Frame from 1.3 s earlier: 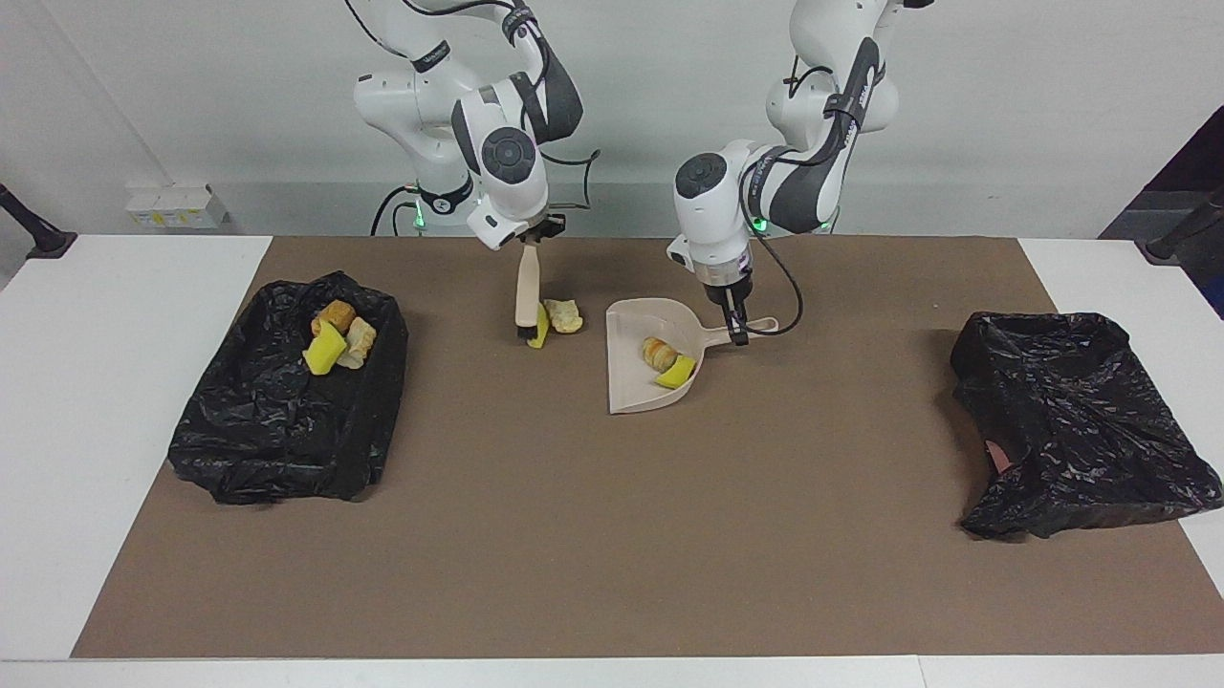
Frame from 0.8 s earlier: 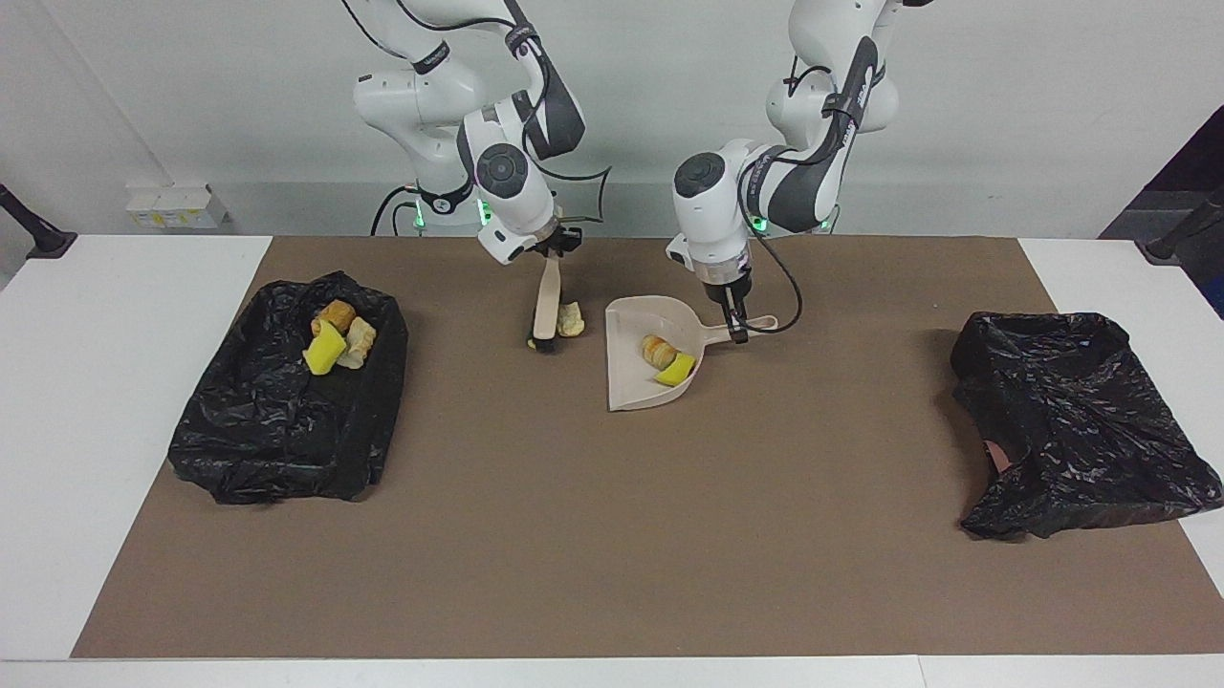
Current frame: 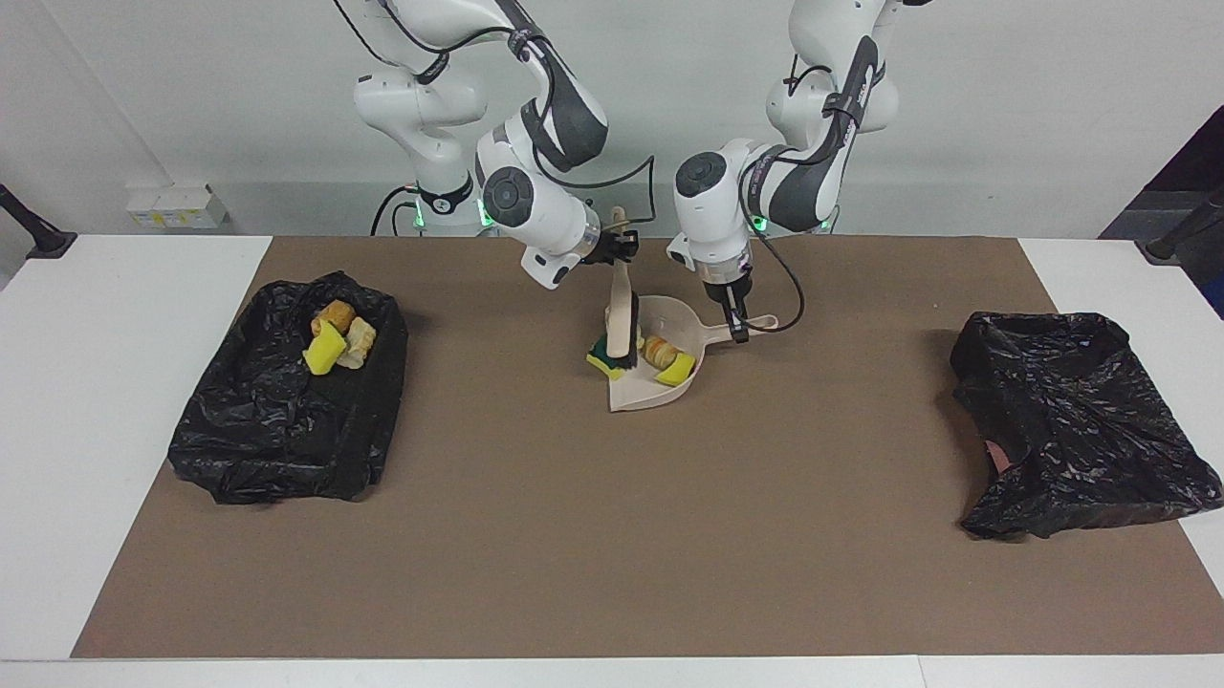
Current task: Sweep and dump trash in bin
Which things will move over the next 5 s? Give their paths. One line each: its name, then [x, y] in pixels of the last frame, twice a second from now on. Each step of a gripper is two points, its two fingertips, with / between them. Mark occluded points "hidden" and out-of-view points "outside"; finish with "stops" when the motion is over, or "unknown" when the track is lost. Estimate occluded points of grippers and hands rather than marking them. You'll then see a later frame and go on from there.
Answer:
beige hand brush: [620, 306] [559, 327] [585, 341] [583, 319] [575, 289] [578, 252] [628, 267] [637, 279] stops
beige dustpan: [665, 352] [665, 352] [665, 352] [667, 352] [674, 353] [719, 363] [834, 370] [1008, 371] [1120, 365] [1151, 353] [1166, 336]
green and yellow sponge: [604, 357] [604, 356] [612, 354] [623, 351] [638, 349] [681, 359] [795, 366] [972, 369] [1083, 368] [1093, 367] [1075, 370]
pale pastry piece: [627, 333] [624, 331] [625, 331] [635, 325] [649, 321] [694, 330] [799, 335] [957, 337] [1061, 333] [1051, 338] [1033, 341]
golden croissant: [658, 352] [658, 352] [658, 352] [665, 351] [678, 351] [721, 359] [836, 364] [1009, 362] [1125, 354] [1133, 348] [1110, 349]
yellow sponge piece: [675, 371] [675, 371] [675, 371] [672, 374] [674, 380] [719, 392] [848, 400] [1045, 396] [1160, 385] [1158, 380] [1128, 386]
robot's left gripper: [739, 329]/[742, 341] [739, 329]/[742, 342] [739, 329]/[742, 342] [739, 329]/[742, 342] [745, 332]/[748, 345] [798, 347]/[801, 361] [921, 344]/[929, 359] [1090, 323]/[1107, 336] outside outside outside
robot's right gripper: [614, 261]/[627, 258] [540, 280]/[554, 276] [551, 303]/[564, 299] [598, 278]/[610, 273] [557, 238]/[570, 235] [571, 207]/[586, 207] [629, 230]/[642, 230] [631, 246]/[644, 246] [628, 254]/[640, 253] [622, 257]/[644, 256] [581, 289]/[631, 291]

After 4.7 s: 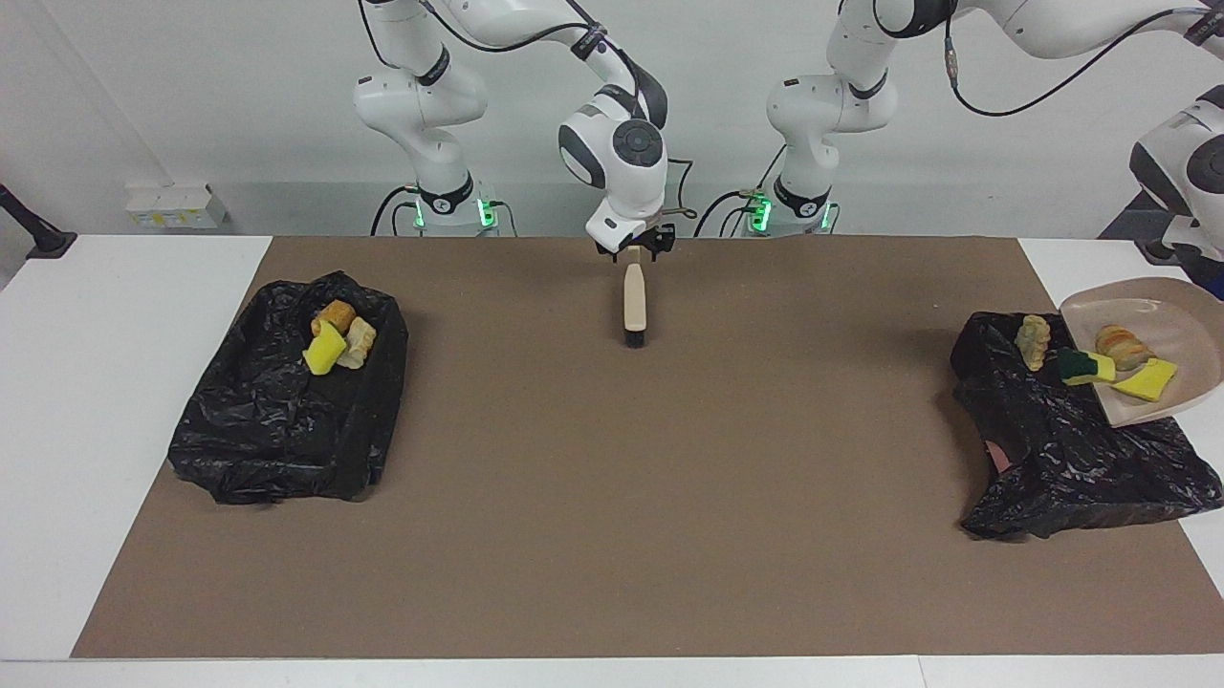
beige dustpan: [1155, 348] [1171, 329] [1150, 332] [1021, 377] [865, 422] [741, 450] [668, 463] [647, 462] stops
green and yellow sponge: [1086, 367] [1069, 371] stops
golden croissant: [1123, 346] [1103, 350] hidden [1094, 355] stops
yellow sponge piece: [1146, 378] [1119, 390] hidden [1119, 398] stops
robot's left gripper: outside outside outside [1099, 296]/[1119, 308] [890, 341]/[909, 349] [741, 364]/[759, 368] [664, 375]/[682, 376] [644, 380]/[661, 382] [634, 378]/[679, 381] [705, 368]/[766, 368] [841, 290]/[912, 295]
robot's right gripper: [617, 261]/[651, 260] [545, 305]/[597, 307] [409, 315]/[468, 316] [285, 249]/[352, 253] [277, 229]/[345, 232] [277, 229]/[345, 233] [277, 229]/[346, 232] [267, 223]/[338, 226] stops

